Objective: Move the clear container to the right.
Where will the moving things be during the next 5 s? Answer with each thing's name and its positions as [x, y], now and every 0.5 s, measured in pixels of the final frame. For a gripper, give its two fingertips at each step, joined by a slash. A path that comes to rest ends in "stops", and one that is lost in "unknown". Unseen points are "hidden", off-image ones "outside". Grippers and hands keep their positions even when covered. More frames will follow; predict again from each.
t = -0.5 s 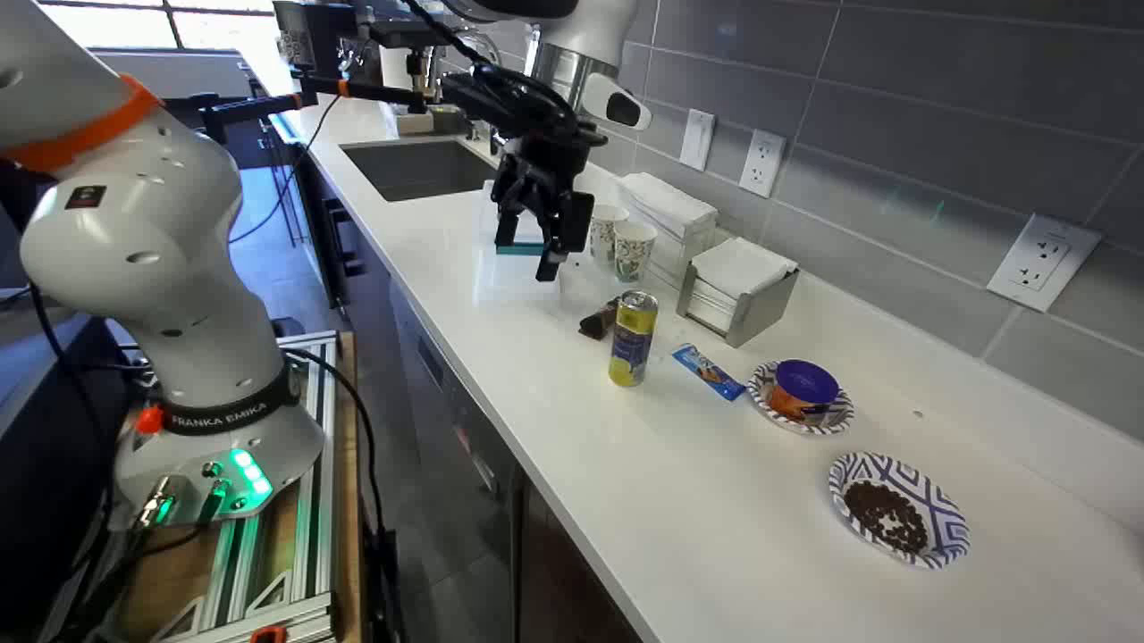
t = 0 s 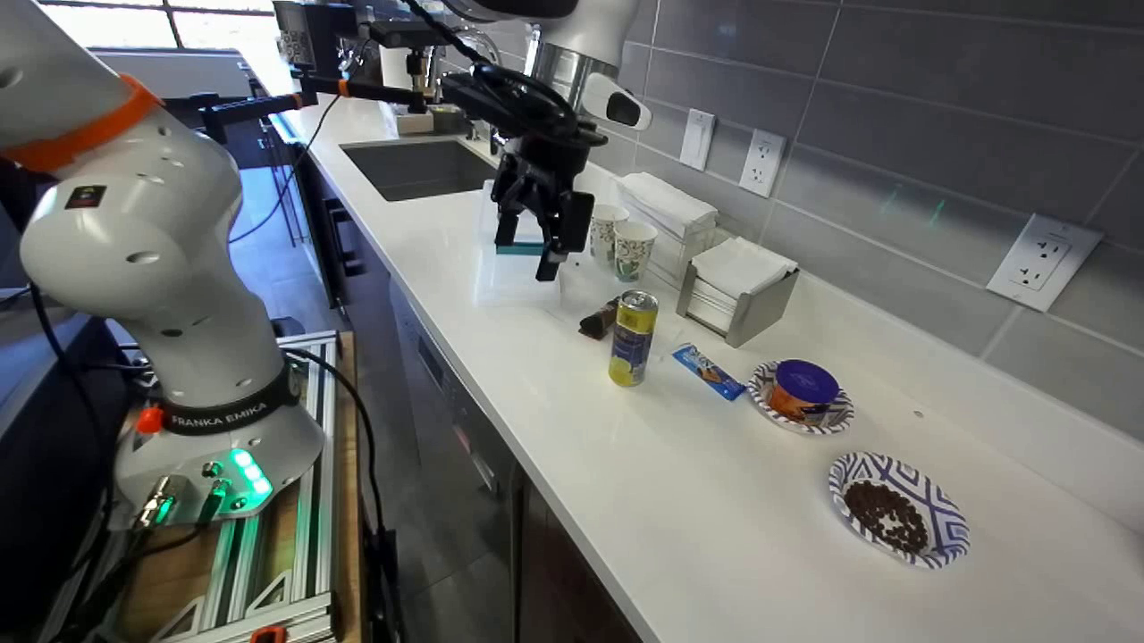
clear container with teal latches: [518, 245] [518, 245] [518, 245] [518, 245] [518, 245] [515, 246] [513, 248] [513, 248] [506, 243] [500, 240] [502, 223]
gripper: [544, 280]/[505, 248] [561, 263]/[512, 239] [563, 234]/[513, 226] [572, 212]/[526, 214] [558, 215]/[529, 217] [558, 230]/[553, 230] [556, 233]/[551, 233] [557, 240]/[552, 239] [538, 245]/[533, 243] [524, 237]/[519, 235] [526, 222]/[521, 219]

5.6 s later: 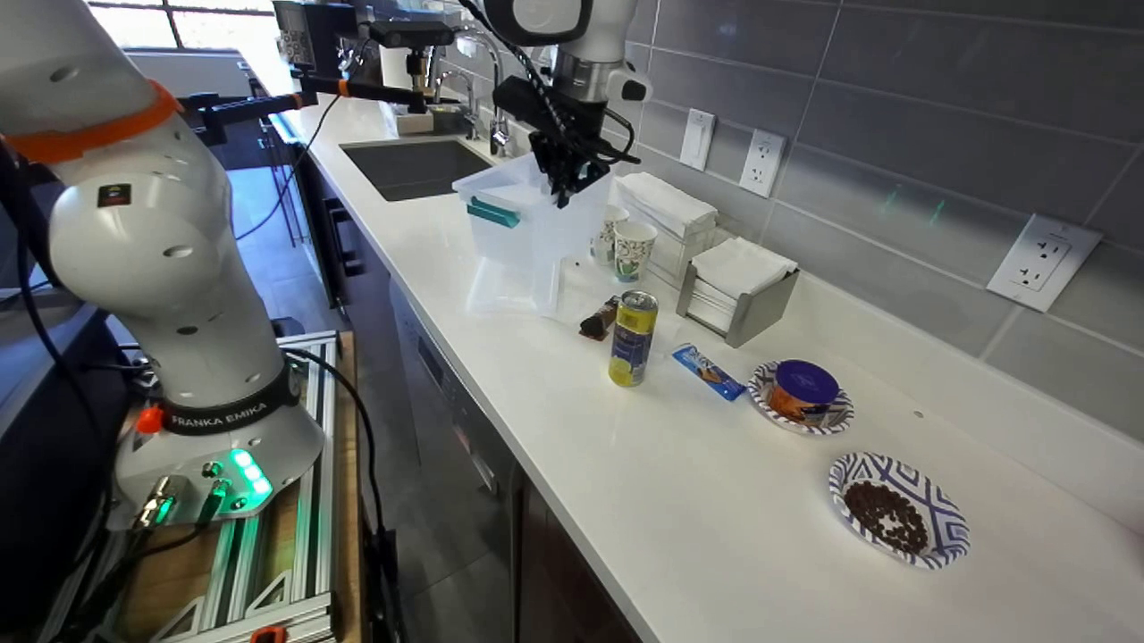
clear container with teal latches: [533, 209] [583, 221] [633, 233] [665, 242] [719, 271] [751, 327] [713, 385] [696, 409] [708, 415] stops
gripper: [562, 207]/[557, 204] [593, 200]/[588, 196] [630, 213]/[625, 209] [643, 235]/[639, 230] [691, 252]/[688, 246] [732, 351]/[729, 343] [680, 402]/[678, 394] [660, 432]/[658, 424] [675, 442]/[673, 434] [683, 437]/[678, 420] [752, 367]/[722, 320]

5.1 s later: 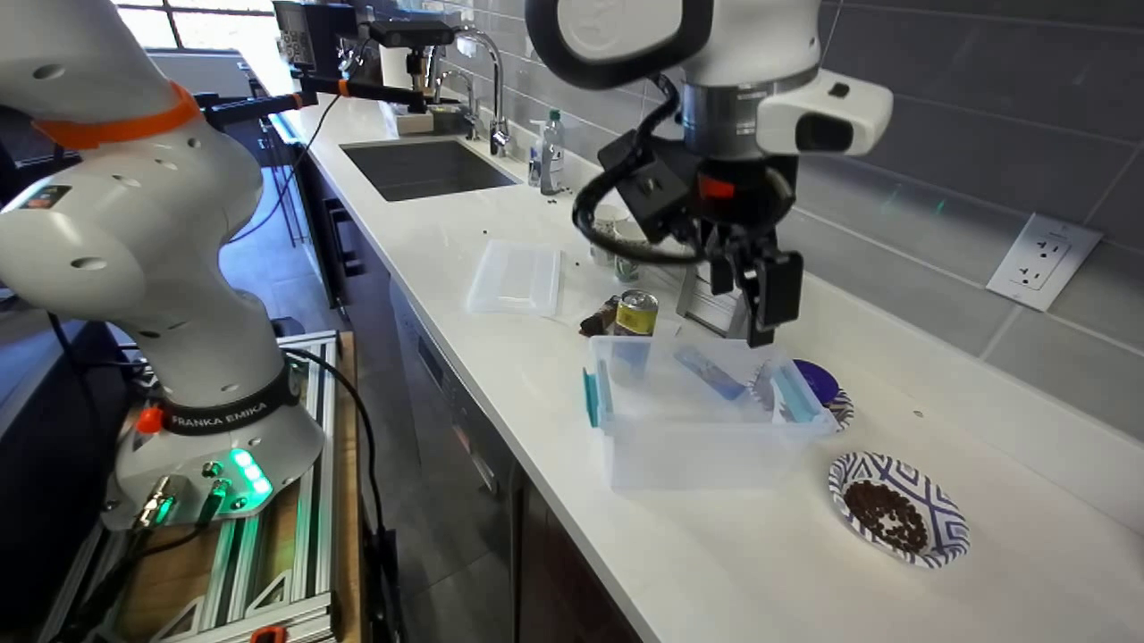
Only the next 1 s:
gripper: [758, 348]/[722, 301] [699, 236]/[653, 208] unknown

